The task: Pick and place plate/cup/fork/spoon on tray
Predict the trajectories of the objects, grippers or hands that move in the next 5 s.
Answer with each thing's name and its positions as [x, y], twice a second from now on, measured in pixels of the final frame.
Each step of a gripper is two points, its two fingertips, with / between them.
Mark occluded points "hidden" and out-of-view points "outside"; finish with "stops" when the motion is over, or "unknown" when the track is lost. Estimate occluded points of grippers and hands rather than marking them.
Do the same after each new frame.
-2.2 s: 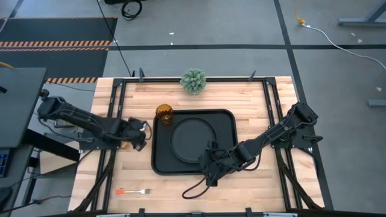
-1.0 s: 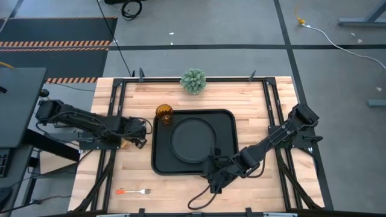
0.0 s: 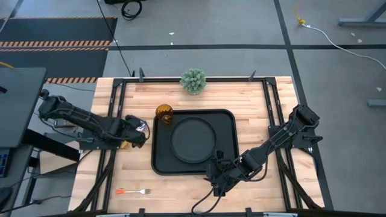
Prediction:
spoon with yellow handle: [133, 136] [134, 136] [135, 137] [135, 138] [138, 140] [149, 144] [163, 147] [163, 145] [164, 143] stops
robot's left gripper: [133, 132]/[137, 135] [134, 132]/[139, 135] [136, 132]/[139, 135] [138, 135]/[139, 135] [140, 138]/[140, 139] [152, 146]/[153, 146] [165, 142]/[165, 142] [164, 136]/[166, 136] [164, 137]/[168, 139] [151, 187]/[152, 191] [132, 184]/[133, 188]
robot's right gripper: [204, 179]/[204, 169] [204, 179]/[204, 169] [204, 178]/[204, 169] [204, 177]/[204, 168] [205, 178]/[205, 169] [208, 182]/[208, 172] [210, 185]/[210, 176] [215, 191]/[214, 181] stops

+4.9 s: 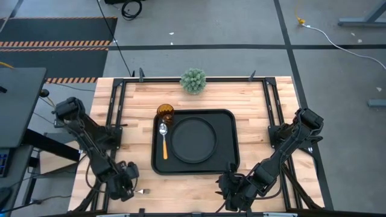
spoon with yellow handle: [164, 141] [164, 141] [164, 141] [164, 141] [164, 141] [164, 141] [164, 141] [164, 141] [165, 136] stops
fork with orange handle: [133, 192] [133, 192] [133, 190] hidden hidden hidden [160, 148] [160, 148] [160, 142] stops
robot's left gripper: [131, 184]/[133, 188] [138, 193]/[138, 199] [136, 187]/[135, 192] [140, 189]/[140, 189] [153, 174]/[153, 174] [162, 149]/[162, 149] [165, 139]/[165, 139] [162, 149]/[162, 150] [161, 148]/[162, 148] [160, 137]/[161, 137] [164, 146]/[165, 147]
robot's right gripper: [216, 192]/[217, 183] [213, 188]/[214, 179] [212, 186]/[213, 176] [212, 187]/[213, 177] [215, 190]/[215, 181] [216, 192]/[217, 182] [223, 200]/[222, 190] [225, 202]/[225, 192] [225, 202]/[225, 192] [221, 200]/[221, 190] [216, 195]/[216, 185]

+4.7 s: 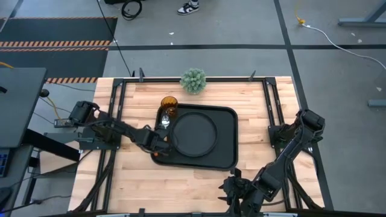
spoon with yellow handle: [166, 133] [166, 133] [166, 133] [168, 134] [167, 137] [168, 141] [168, 144] [169, 147] [171, 146] [172, 146] [174, 145]
fork with orange handle: [159, 140] [159, 140] [159, 140] [159, 142] [159, 145] [160, 147] [160, 149] [161, 151] stops
amber cup: [169, 107] [169, 107] [169, 107] [169, 107] [167, 110] [167, 110] [167, 110] [167, 110] [166, 112] stops
robot's left gripper: [160, 139]/[160, 140] [163, 145]/[164, 145] [170, 138]/[170, 139] [166, 148]/[167, 148] [173, 146]/[174, 146] [171, 149]/[171, 149] [168, 163]/[168, 163] [161, 155]/[161, 155] [165, 147]/[165, 147] [164, 143]/[164, 144] [164, 153]/[165, 154]

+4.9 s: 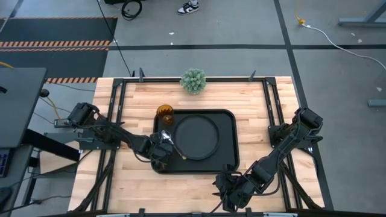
spoon with yellow handle: [174, 145] [174, 145] [174, 145] [174, 145] [172, 149] [171, 153] [171, 153] [171, 153] [171, 147] stops
robot's left gripper: [165, 153]/[165, 154] [179, 153]/[179, 153] [179, 153]/[179, 154] [180, 149]/[180, 150] [182, 153]/[183, 153] [180, 161]/[180, 161] [166, 155]/[166, 155] [167, 140]/[168, 140] [166, 138]/[166, 138] [167, 135]/[167, 135] [169, 134]/[169, 135]

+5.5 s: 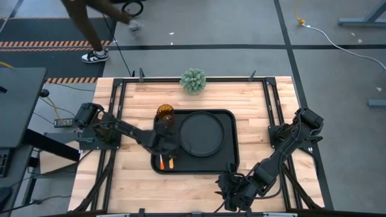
robot's left gripper: [171, 137]/[171, 137] [159, 142]/[159, 142] [160, 139]/[160, 139] [156, 141]/[156, 141] [161, 139]/[161, 139] [162, 135]/[162, 136] [174, 149]/[174, 149] [176, 141]/[176, 141] [163, 135]/[163, 135] [175, 131]/[175, 131] [157, 101]/[157, 102]
robot's right gripper: [215, 192]/[216, 183] [214, 190]/[214, 180] [215, 193]/[216, 183] [215, 193]/[216, 183] [216, 194]/[217, 185] [216, 194]/[217, 185] [214, 191]/[215, 181] [210, 169]/[210, 160] [211, 155]/[211, 147] [211, 127]/[211, 123] [224, 103]/[225, 102]

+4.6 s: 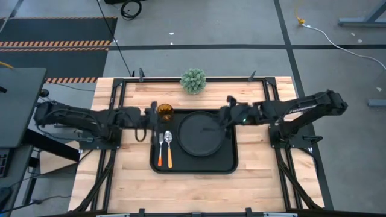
robot's left gripper: [174, 125]/[174, 125] [154, 103]/[154, 104] [154, 109]/[154, 110] [157, 113]/[157, 113] [152, 102]/[152, 102] [152, 107]/[152, 107] [149, 104]/[149, 105] [149, 103]/[149, 104] [148, 103]/[148, 103] [145, 109]/[145, 110] [145, 111]/[145, 111]
robot's right gripper: [211, 121]/[212, 118] [227, 104]/[227, 103] [231, 109]/[232, 107] [230, 116]/[230, 115] [244, 115]/[244, 113] [261, 110]/[261, 108] [259, 112]/[258, 111] [259, 112]/[259, 110] [251, 116]/[251, 114] [247, 120]/[247, 119] [245, 122]/[244, 120]

